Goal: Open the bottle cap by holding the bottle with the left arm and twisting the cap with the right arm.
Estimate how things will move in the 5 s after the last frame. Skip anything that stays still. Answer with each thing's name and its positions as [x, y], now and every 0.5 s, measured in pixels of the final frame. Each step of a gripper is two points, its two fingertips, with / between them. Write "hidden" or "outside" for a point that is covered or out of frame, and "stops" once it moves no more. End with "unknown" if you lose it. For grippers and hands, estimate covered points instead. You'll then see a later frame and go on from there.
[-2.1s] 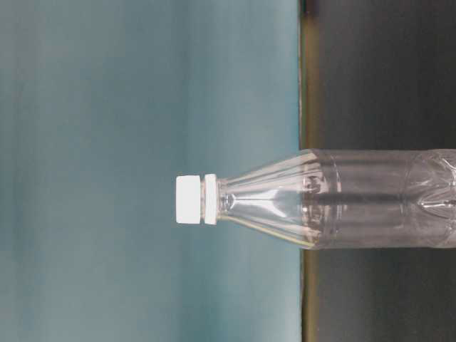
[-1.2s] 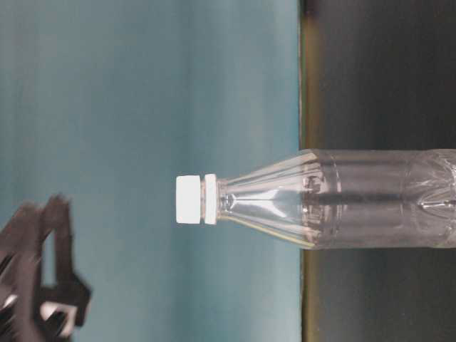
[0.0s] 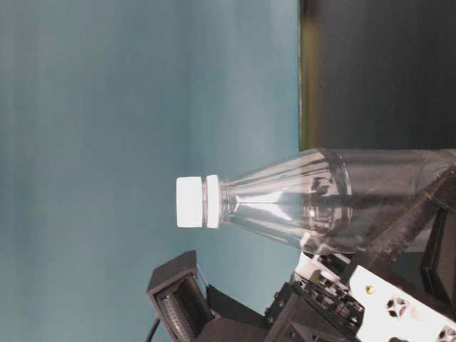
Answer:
left gripper: outside outside [123, 20]/[77, 32] [131, 129]/[86, 194] [196, 172]/[173, 248] [198, 177]/[185, 221] [197, 190]/[189, 201] [192, 205]/[192, 186] [192, 207]/[196, 184] [193, 198]/[214, 153] [141, 177]/[115, 204]

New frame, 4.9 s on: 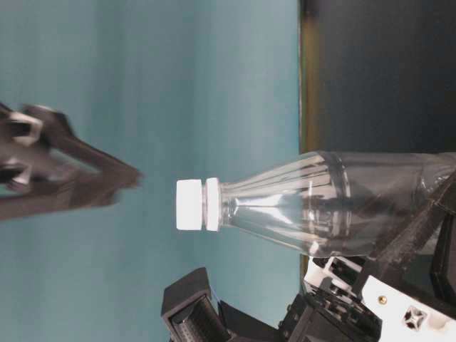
left gripper: [140, 177]/[114, 194] [141, 174]/[119, 234] [180, 171]/[169, 231] [201, 179]/[197, 216] [199, 188]/[197, 204] [197, 197]/[198, 194] [196, 202]/[199, 189] [195, 207]/[201, 184] [194, 208]/[202, 180] [192, 205]/[203, 173] [191, 200]/[203, 151]

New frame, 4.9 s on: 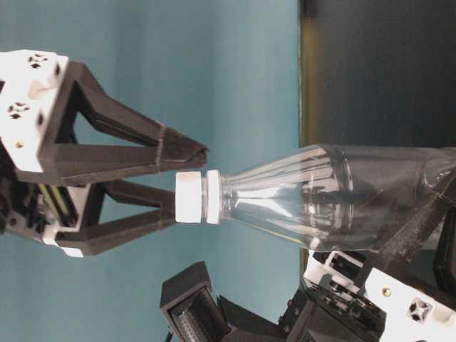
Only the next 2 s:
left gripper: [192, 207]/[207, 156] [184, 170]/[184, 128] [168, 140]/[164, 109] [147, 113]/[133, 85] [130, 92]/[108, 66]

